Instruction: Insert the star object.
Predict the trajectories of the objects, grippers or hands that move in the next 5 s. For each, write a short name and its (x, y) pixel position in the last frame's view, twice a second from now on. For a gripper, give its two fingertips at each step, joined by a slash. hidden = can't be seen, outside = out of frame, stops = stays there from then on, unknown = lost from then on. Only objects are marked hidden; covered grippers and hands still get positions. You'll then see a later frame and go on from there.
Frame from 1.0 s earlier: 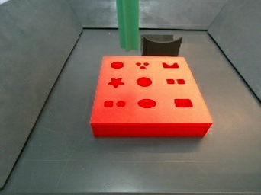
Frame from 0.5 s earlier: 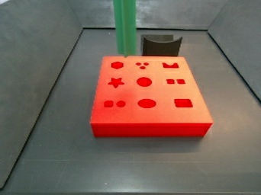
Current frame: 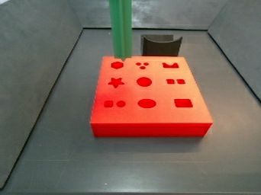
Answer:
green star peg: (121, 20) (117, 25) (113, 30) (119, 34) (117, 41) (117, 50) stops
gripper: outside (123, 6)/(103, 11) (120, 11)/(101, 14) (127, 13)/(109, 17) (125, 24)/(107, 28) (126, 33)/(109, 37) (127, 33)/(110, 37) (127, 34)/(109, 37) (123, 34)/(104, 37) (125, 35)/(106, 37) (125, 34)/(106, 37)

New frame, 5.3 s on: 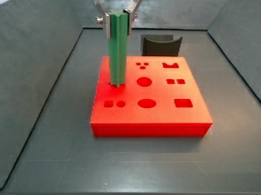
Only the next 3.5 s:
green star peg: (118, 49) (116, 50) (115, 50) (116, 52) (119, 55) (117, 68) (114, 73) (113, 73)
gripper: (126, 34)/(108, 37) (124, 34)/(106, 37) (123, 36)/(104, 39) (125, 37)/(106, 40) (128, 41)/(109, 43) (125, 55)/(107, 57) (122, 59)/(105, 60) (122, 59)/(104, 61)

